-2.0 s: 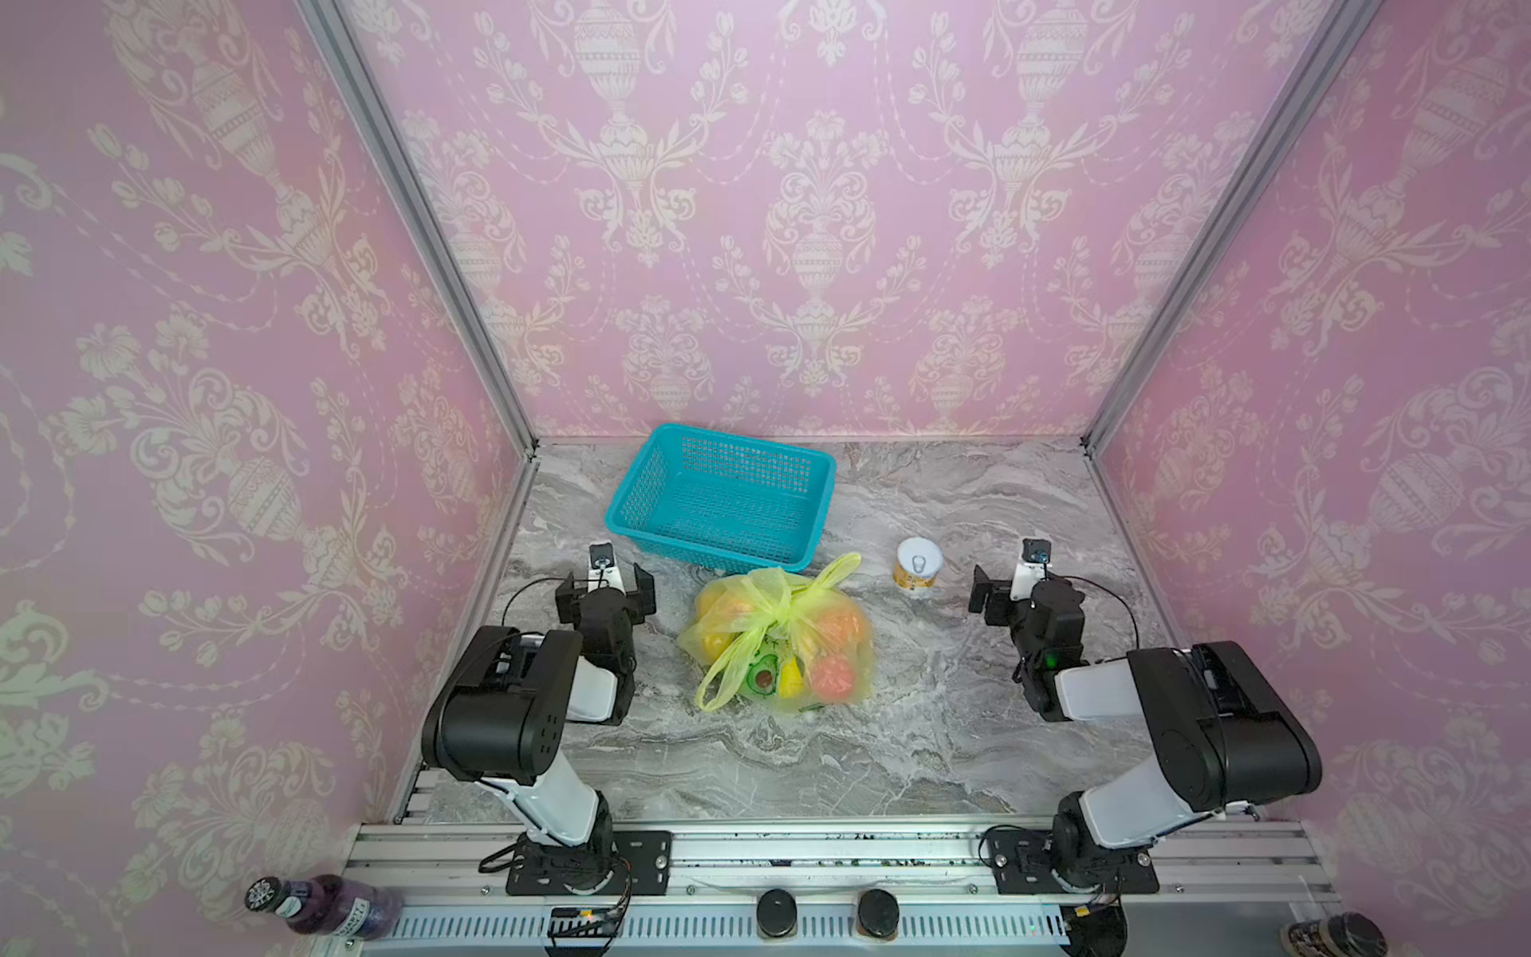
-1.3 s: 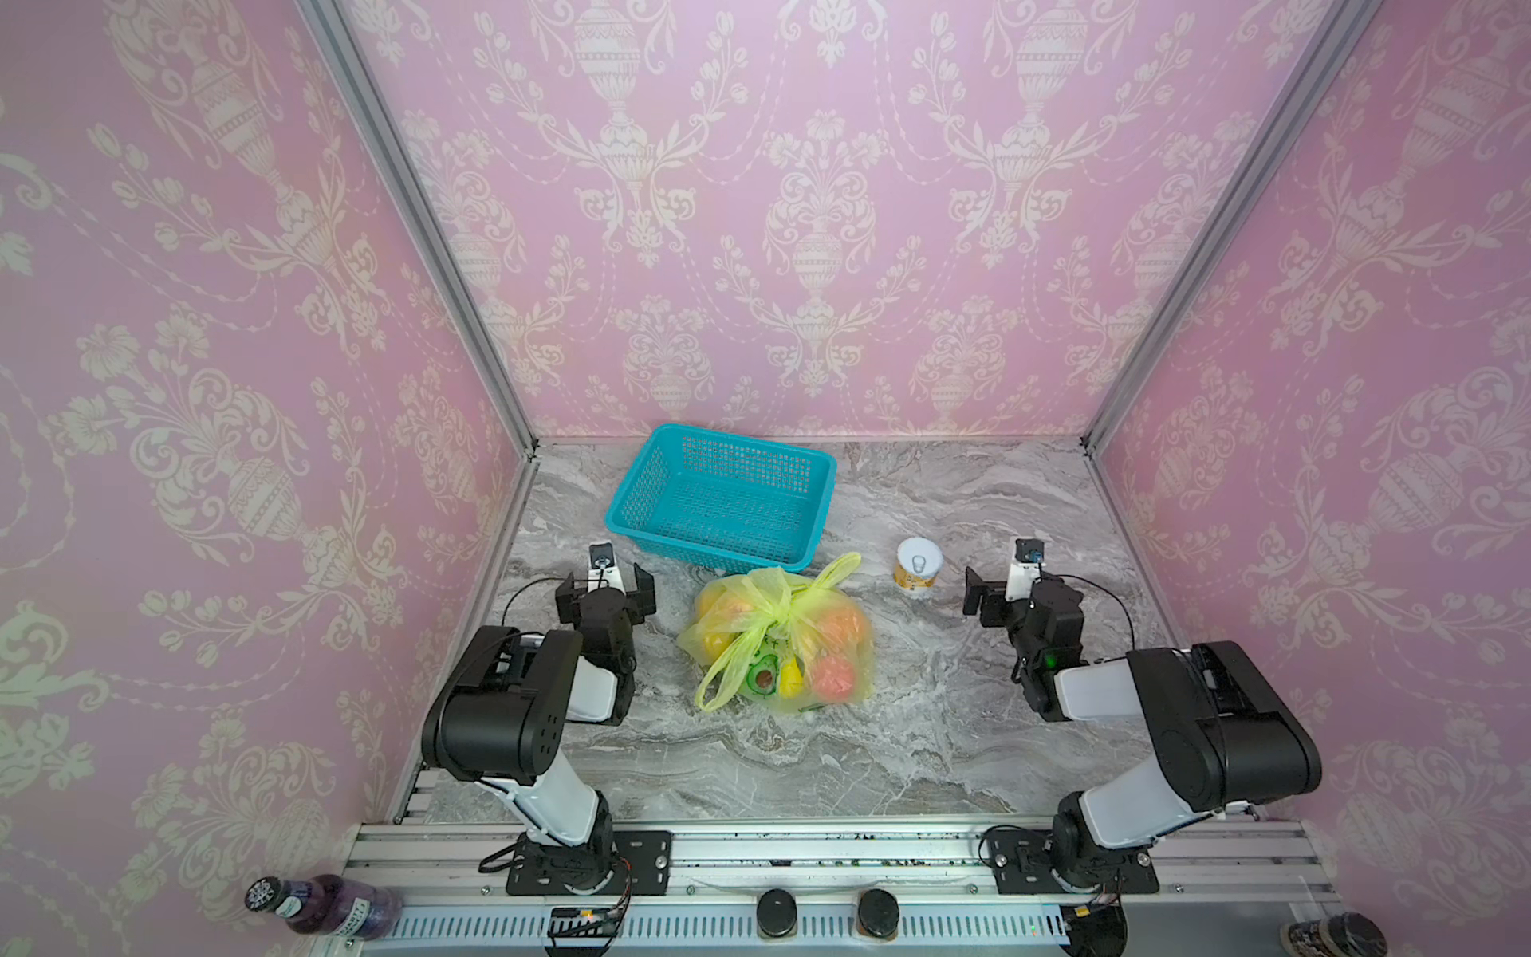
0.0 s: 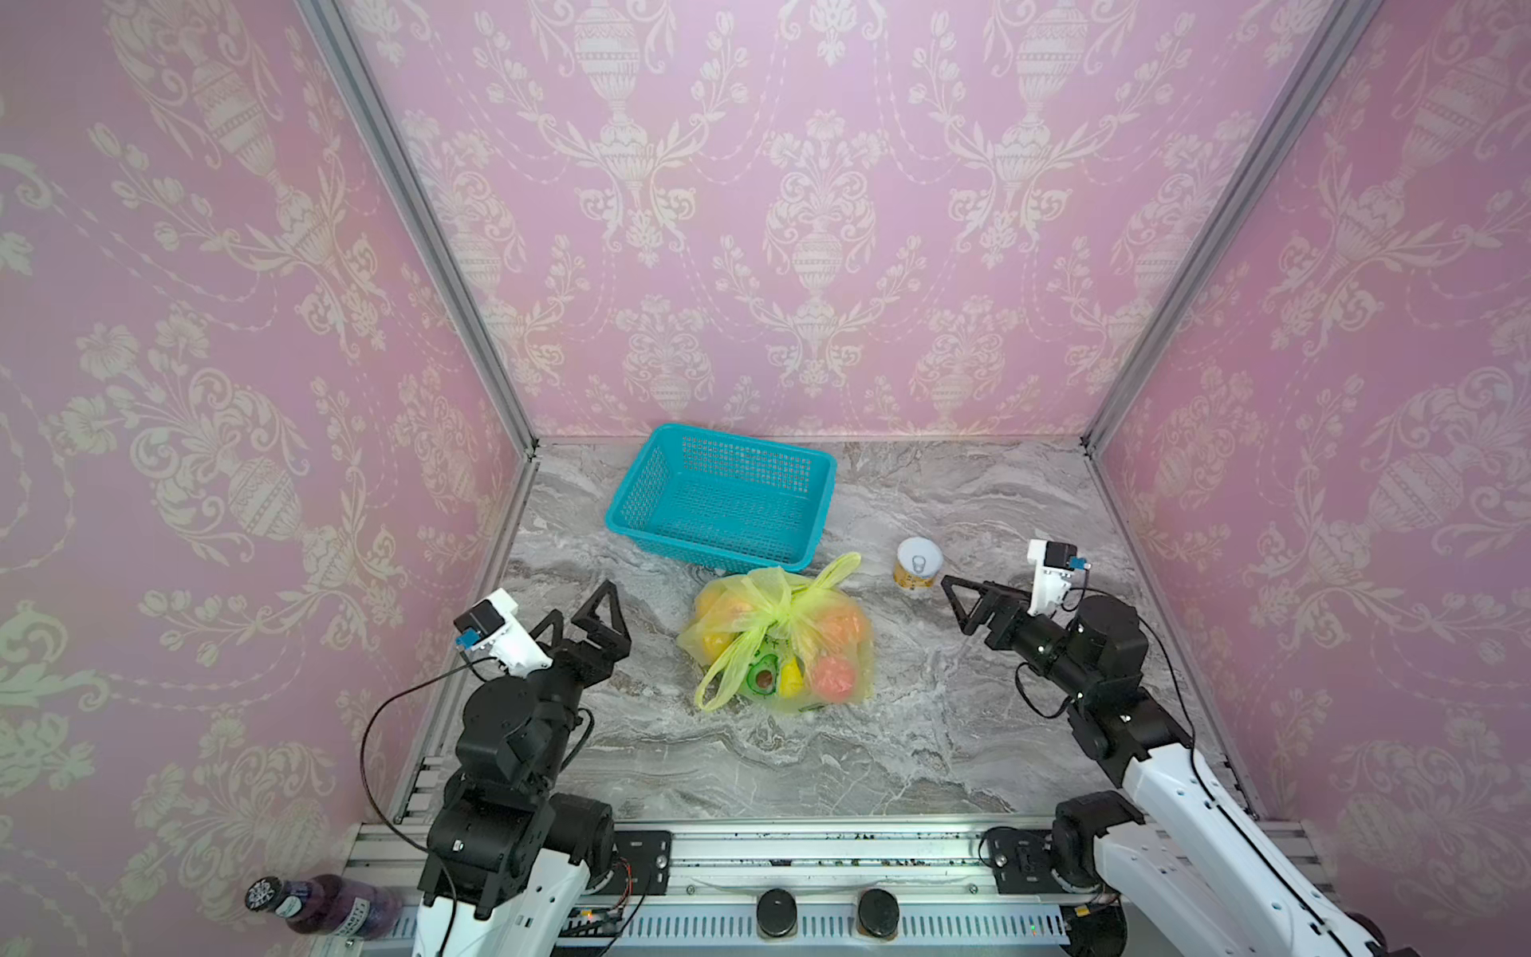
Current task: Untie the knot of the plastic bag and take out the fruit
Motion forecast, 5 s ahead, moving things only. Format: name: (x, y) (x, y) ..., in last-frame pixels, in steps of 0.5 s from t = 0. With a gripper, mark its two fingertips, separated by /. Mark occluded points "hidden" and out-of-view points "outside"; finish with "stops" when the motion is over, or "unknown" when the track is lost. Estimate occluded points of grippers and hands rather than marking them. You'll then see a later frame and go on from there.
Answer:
robot's left gripper: (561, 613)/(613, 585) (593, 654)/(648, 620) (650, 640)/(698, 621) (661, 639)/(709, 625) (681, 643)/(730, 634) (692, 629)/(743, 624) (689, 629)/(742, 624) (724, 633)/(775, 630) (710, 613)/(767, 607) (752, 622)/(763, 621) (735, 607)/(737, 607)
robot's right gripper: (944, 580)/(980, 586) (889, 662)/(931, 645) (816, 666)/(864, 641) (793, 645)/(828, 627) (828, 641)/(828, 640) (817, 660)/(856, 630) (816, 646)/(820, 643) stops

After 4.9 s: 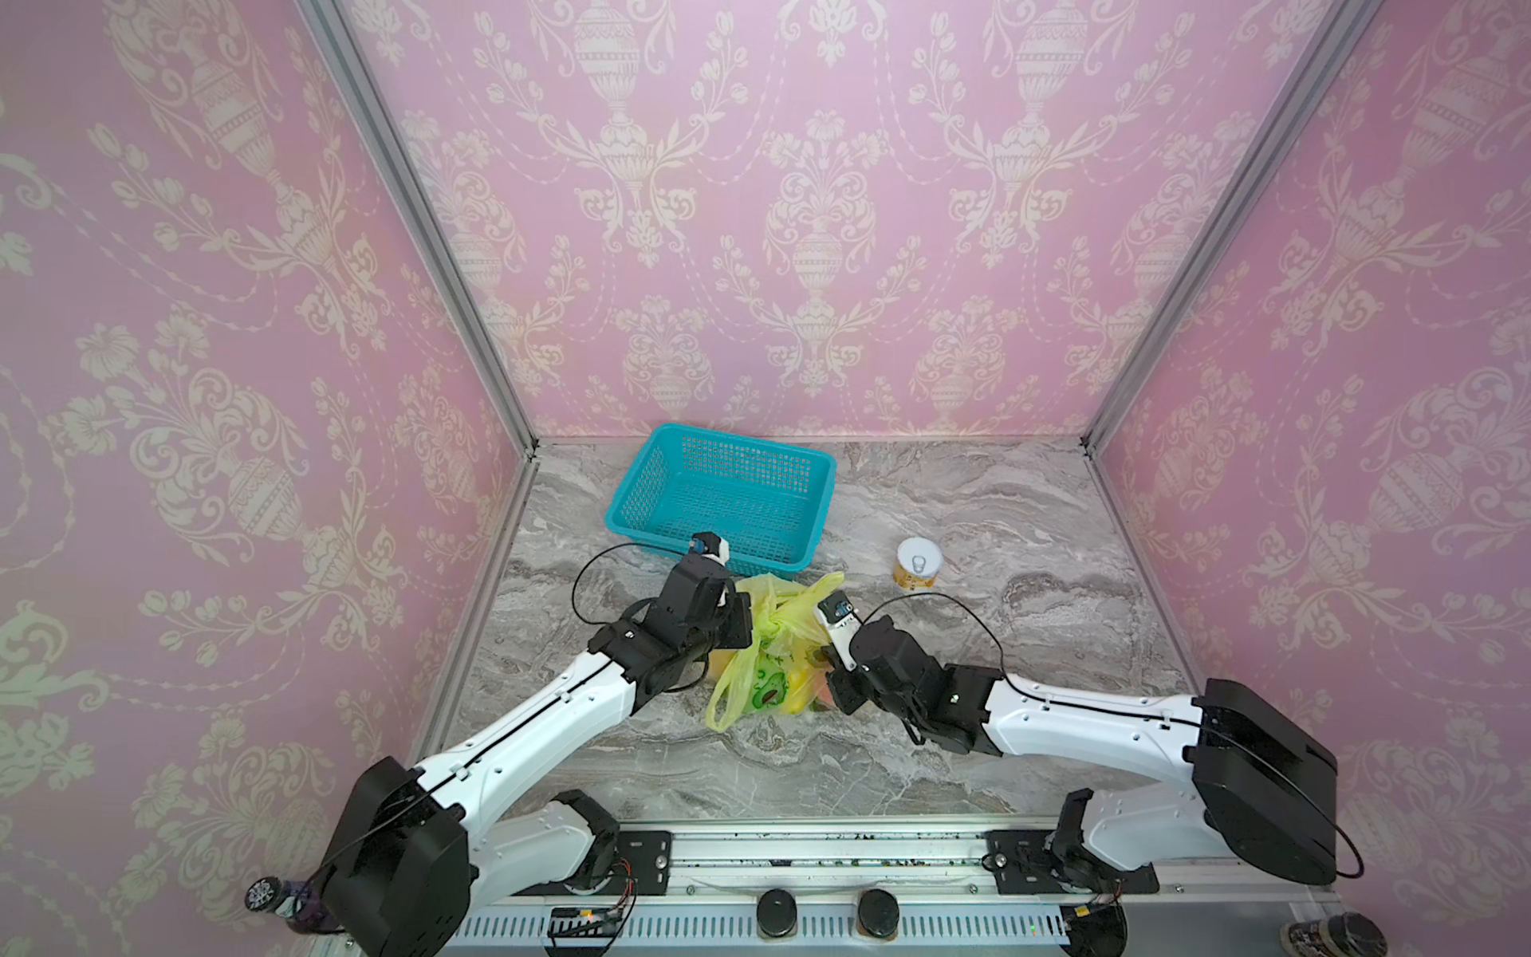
oblong yellow fruit: (797, 691) (809, 690) (821, 685) (835, 677) stops
robot's left gripper: (743, 606)/(744, 606) (721, 617)/(723, 617) (703, 614)/(705, 614) (690, 616)/(691, 616) (695, 617)/(696, 617) (701, 616)/(703, 616) (700, 618)/(702, 617) (700, 618)/(702, 617) (700, 618)/(702, 617) (679, 613)/(704, 609) (725, 629)/(771, 649)
robot's right gripper: (823, 651)/(824, 650) (838, 644)/(839, 644) (869, 632)/(870, 632) (893, 628)/(893, 628) (909, 627)/(910, 627) (892, 628)/(934, 618) (829, 720)/(861, 673) (753, 751)/(784, 689) (768, 679)/(780, 667) (846, 633)/(847, 632) (859, 634)/(859, 634)

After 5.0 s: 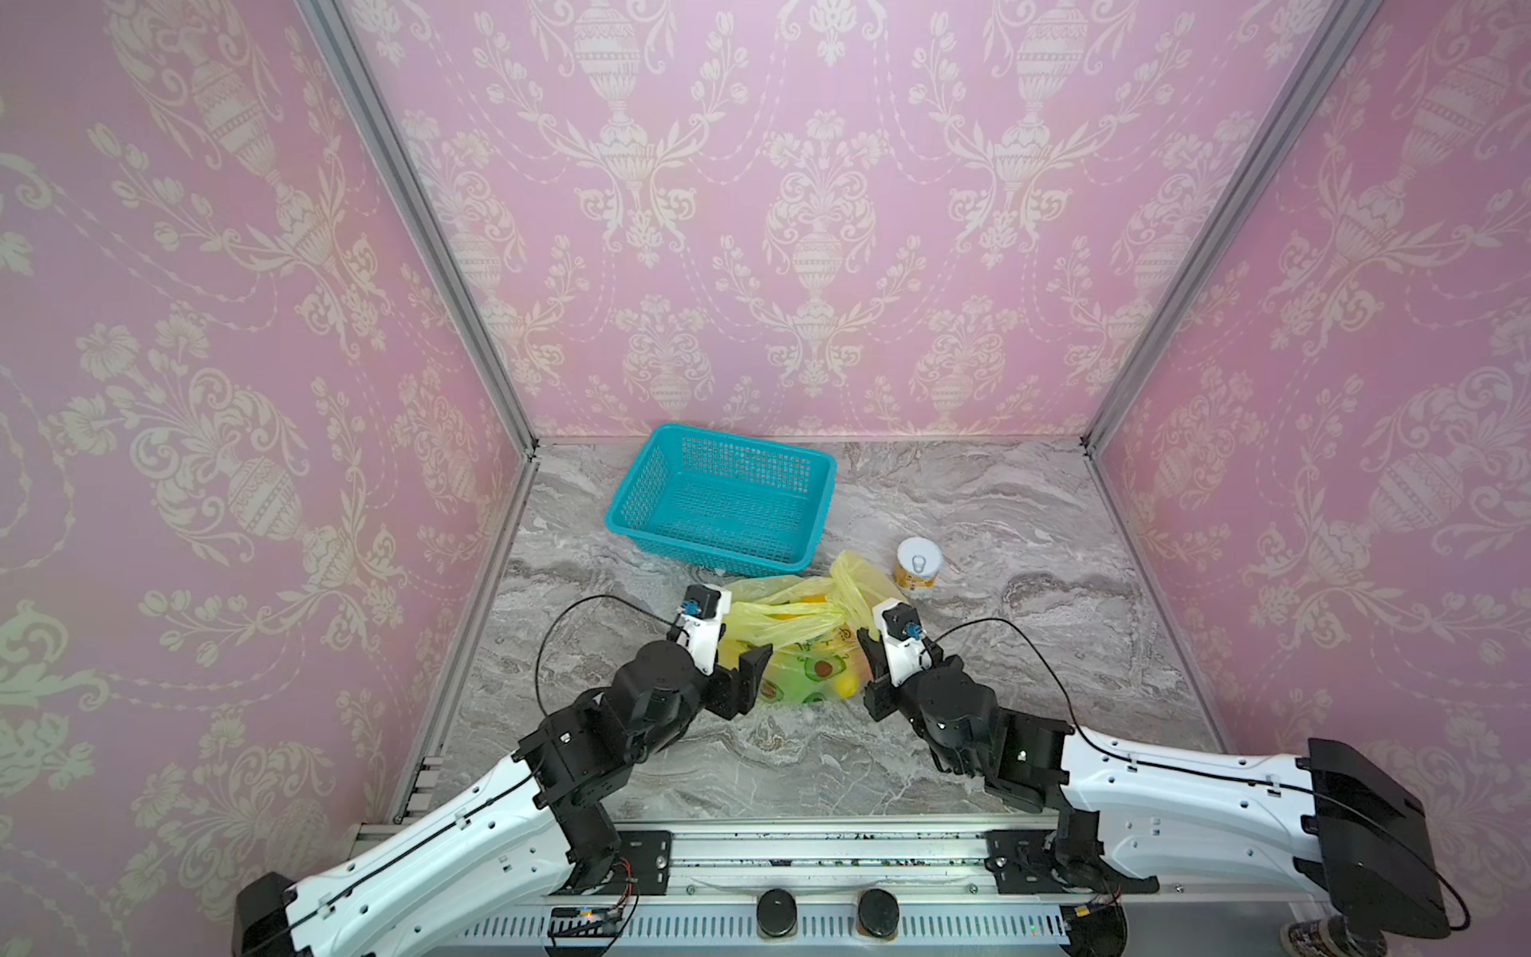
oblong yellow fruit: (844, 677) (844, 677) (843, 679) (836, 684) (825, 693) stops
robot's left gripper: (725, 629)/(771, 649) (770, 634)/(825, 682) (790, 599)/(792, 599) (736, 562)/(738, 563) (647, 563)/(649, 563) (653, 570)/(655, 570) (596, 518)/(666, 508) (794, 490)/(852, 521) (782, 516)/(829, 567) (776, 542)/(811, 597) (778, 559)/(809, 614)
robot's right gripper: (859, 634)/(859, 634) (861, 636)/(862, 636) (859, 637)/(860, 637) (896, 605)/(897, 604) (929, 590)/(930, 590) (935, 600)/(936, 600) (919, 602)/(919, 602) (915, 603)/(916, 603) (913, 605)/(914, 605) (912, 616)/(913, 615) (934, 624)/(934, 623)

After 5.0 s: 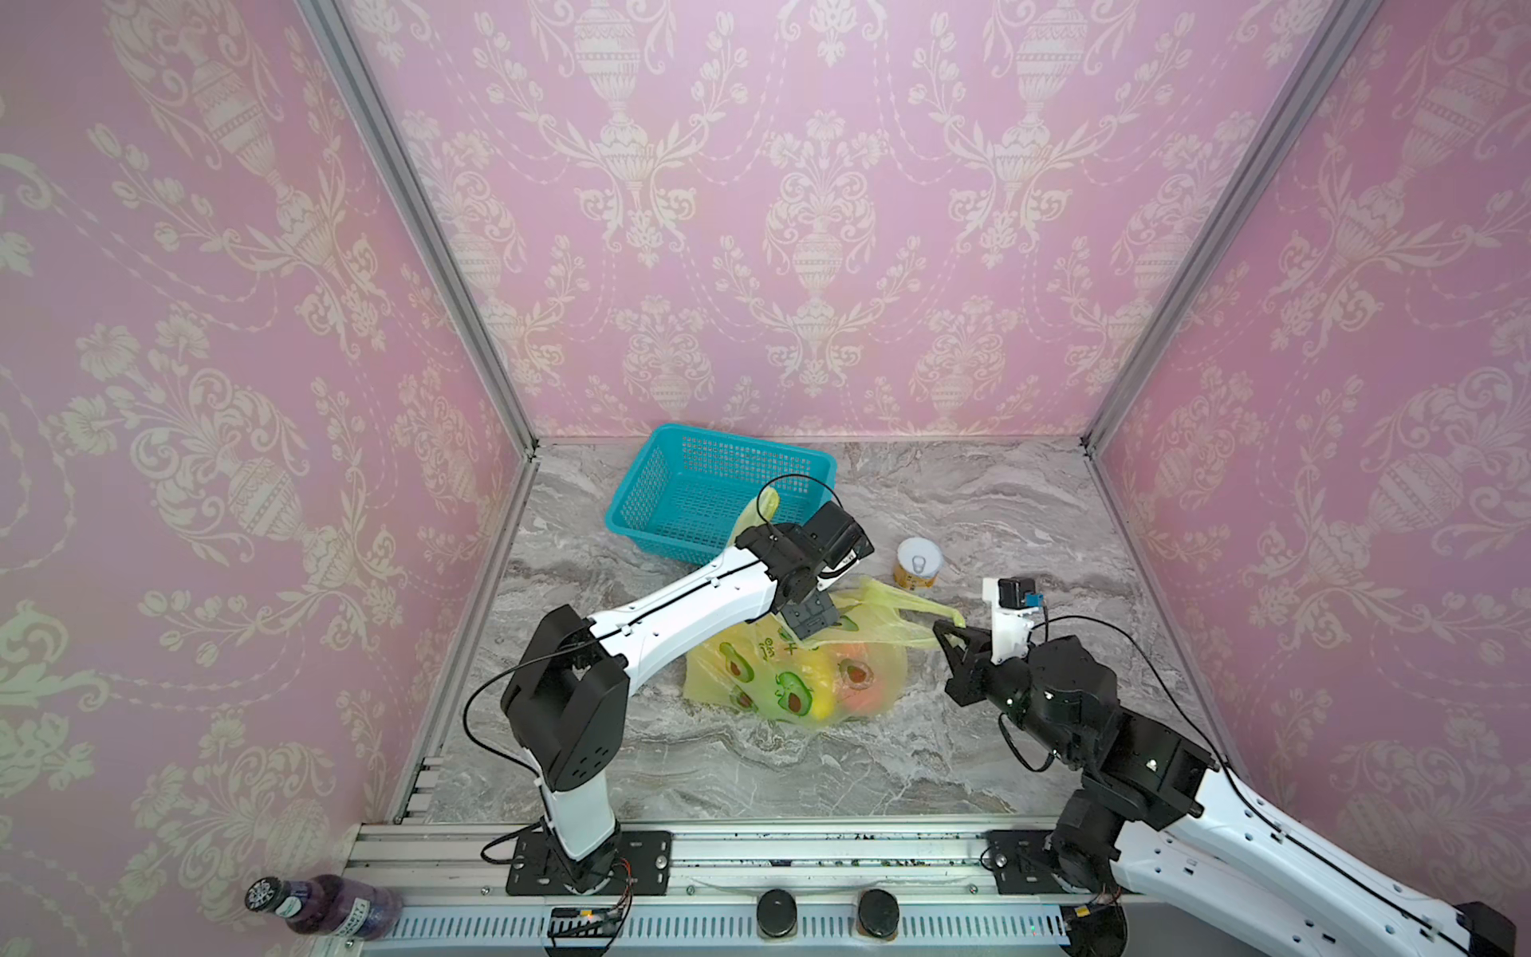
yellow plastic bag: (797, 641) (799, 641) (804, 624) (761, 659) (713, 667) (674, 667) (663, 687) (652, 693) (651, 694) (645, 713) (639, 735)
teal plastic basket: (722, 498) (722, 498) (722, 498) (722, 498) (722, 498) (722, 498) (722, 498) (718, 500) (761, 531) (769, 564) (770, 596)
oblong yellow fruit: (820, 699) (820, 699) (818, 636) (745, 683) (699, 681) hidden hidden (639, 675) (639, 675) (634, 686) (629, 700)
robot's left gripper: (779, 558)/(809, 612) (793, 559)/(793, 560) (791, 513)/(792, 514) (717, 538)/(718, 539) (642, 555)/(644, 555) (572, 564)/(574, 564) (626, 596)/(627, 596) (612, 613)/(614, 613) stops
robot's right gripper: (935, 626)/(935, 625) (930, 642)/(931, 642) (938, 642)/(939, 642) (908, 629)/(909, 629) (839, 614)/(842, 612) (829, 581)/(878, 572) (800, 514)/(848, 516) (801, 523)/(841, 524) (856, 560)/(872, 561) (873, 615)/(891, 616) (849, 622)/(874, 613)

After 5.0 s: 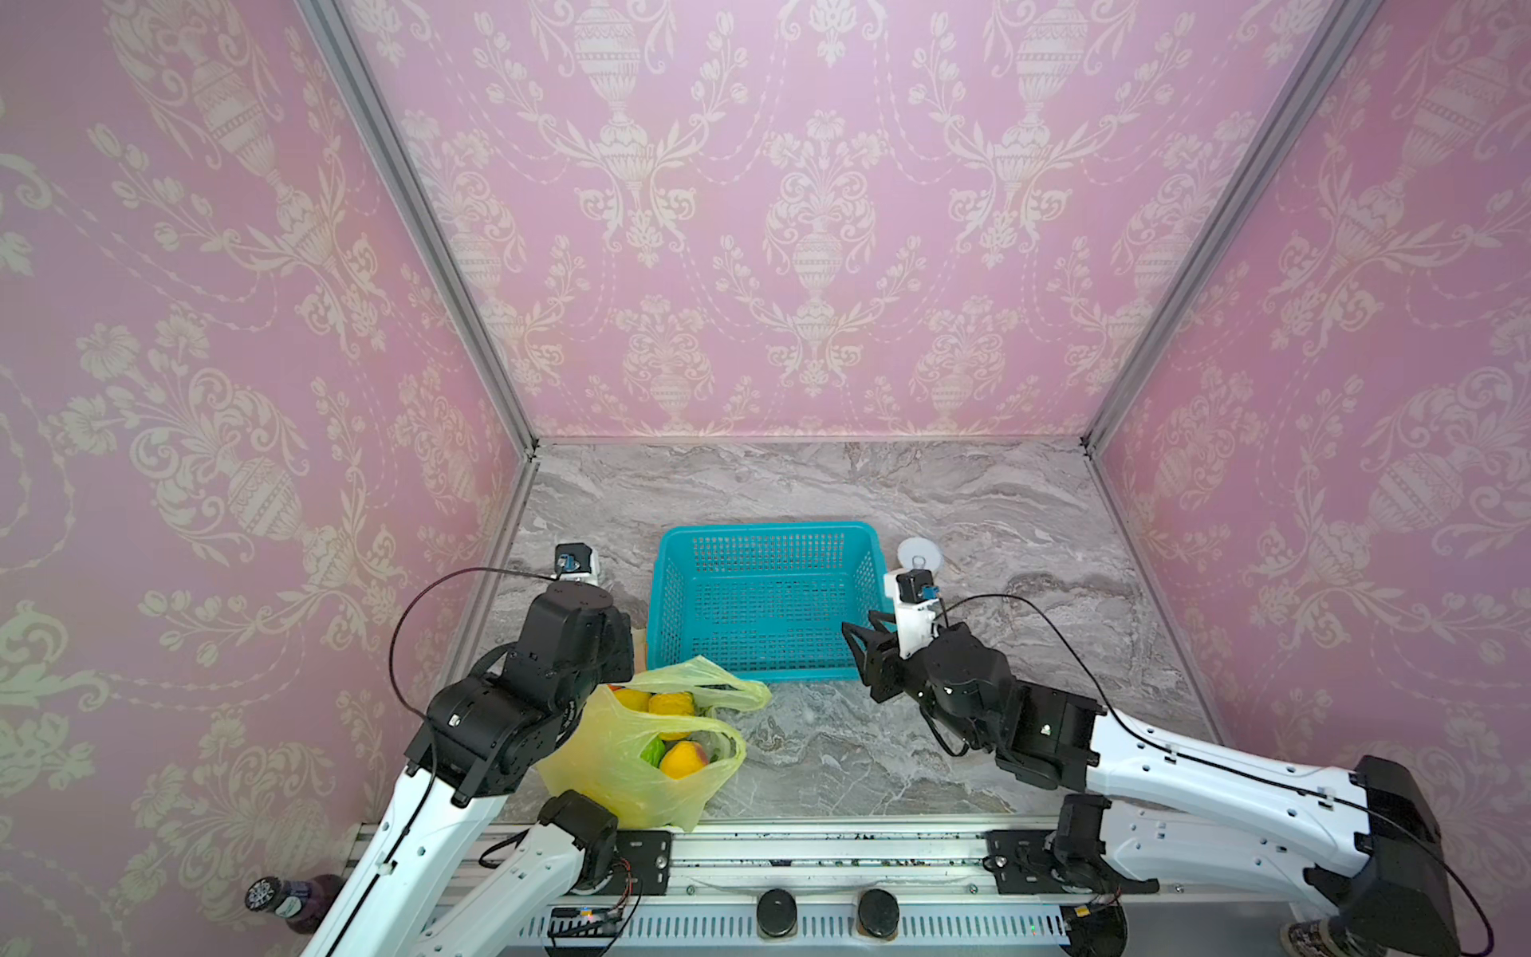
yellow plastic bag: (639, 737) (639, 737) (639, 737) (639, 737) (628, 710) (644, 647) (652, 646) stops
teal plastic basket: (770, 598) (770, 598) (773, 598) (773, 598) (773, 598) (784, 571) stops
oblong yellow fruit: (629, 701) (629, 701) (629, 701) (629, 701) hidden (634, 622) stops
robot's left gripper: (606, 620)/(608, 620) (609, 619)/(610, 619) (609, 619)/(611, 619) (609, 619)/(610, 619) (598, 593)/(600, 593) (589, 557)/(591, 557) (609, 604)/(610, 604) stops
robot's right gripper: (843, 626)/(867, 616) (734, 647)/(752, 634) (712, 677)/(739, 654) (722, 695)/(759, 649) (642, 583)/(643, 583) (704, 497)/(705, 496) (714, 585)/(751, 559) (721, 658)/(734, 640) (680, 644)/(686, 635) (697, 675)/(706, 657) (769, 589)/(771, 588)

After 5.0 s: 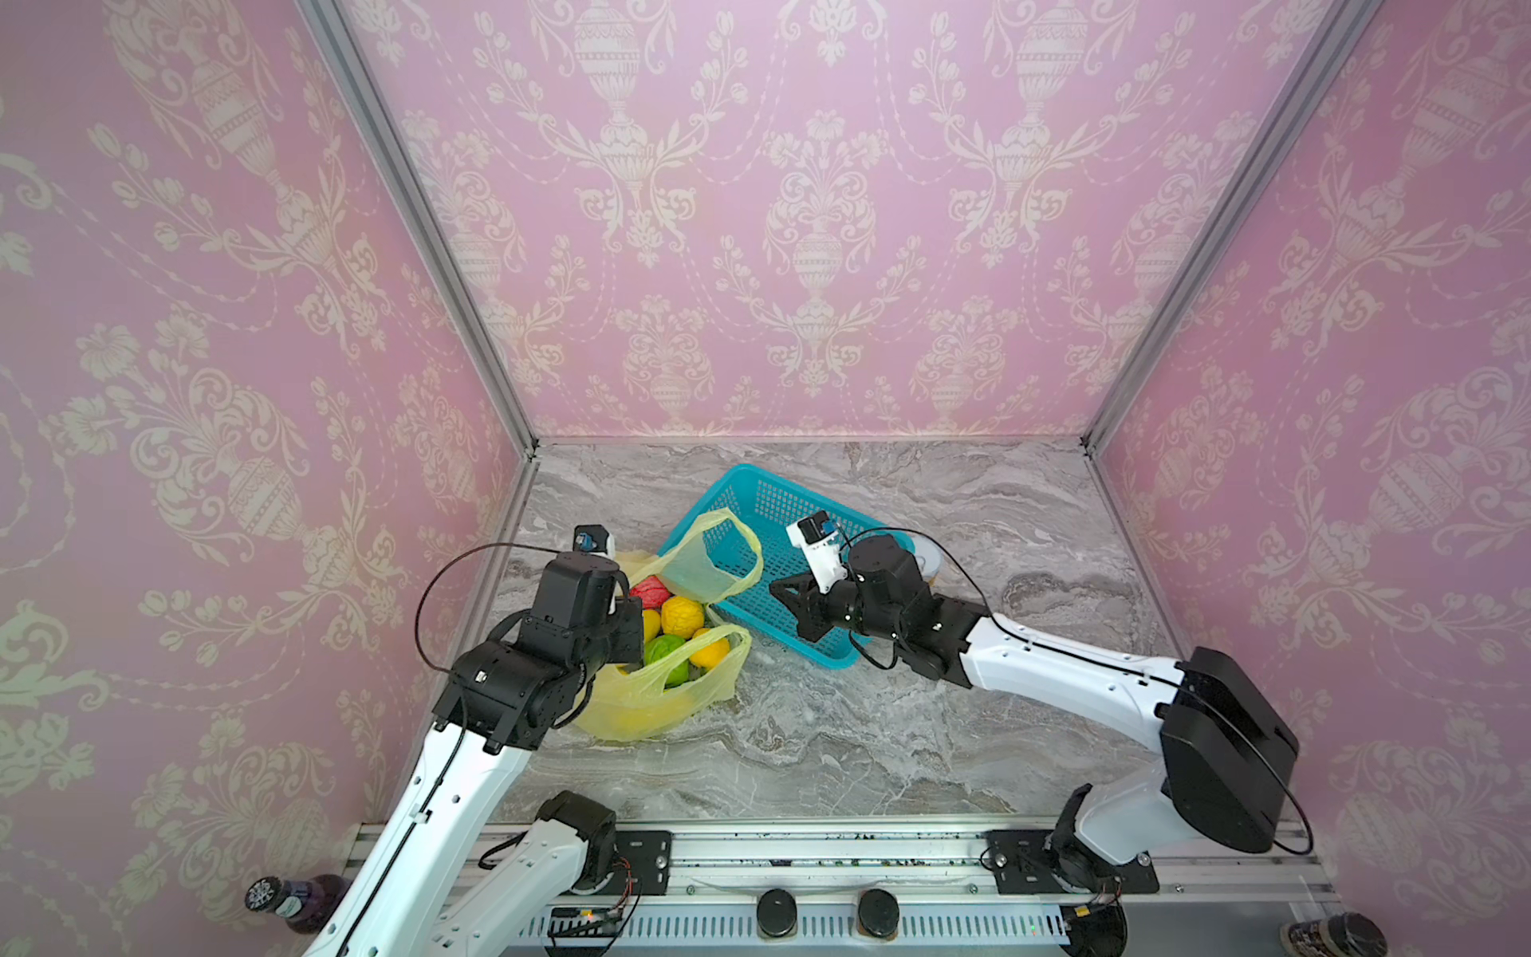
oblong yellow fruit: (643, 627) (643, 627) (643, 627) hidden (646, 632) hidden (651, 694) (692, 663) (743, 606) (849, 538) (830, 547)
robot's right gripper: (769, 589)/(770, 588) (689, 656)/(707, 637) (671, 659)/(688, 642) (656, 680)/(679, 654) (643, 736)/(662, 699) (633, 749)/(652, 708) (654, 733)/(665, 711) (700, 696)/(711, 676) (744, 631)/(759, 617) (839, 562)/(857, 557) (831, 573)/(848, 569)

